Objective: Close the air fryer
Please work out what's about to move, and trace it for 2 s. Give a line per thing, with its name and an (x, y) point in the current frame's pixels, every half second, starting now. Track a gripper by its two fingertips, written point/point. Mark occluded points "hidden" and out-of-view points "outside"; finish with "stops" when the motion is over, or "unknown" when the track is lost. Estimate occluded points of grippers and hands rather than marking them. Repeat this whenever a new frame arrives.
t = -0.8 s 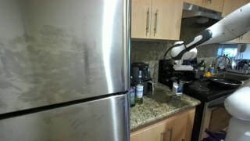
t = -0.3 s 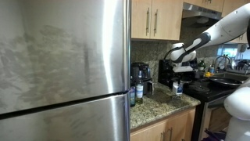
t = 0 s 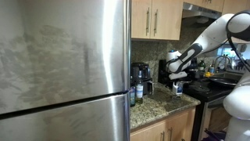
robot gripper: (170, 86)/(172, 87) (159, 87)/(160, 88) (155, 86)/(156, 87) (152, 84)/(153, 86) (149, 83)/(150, 85)

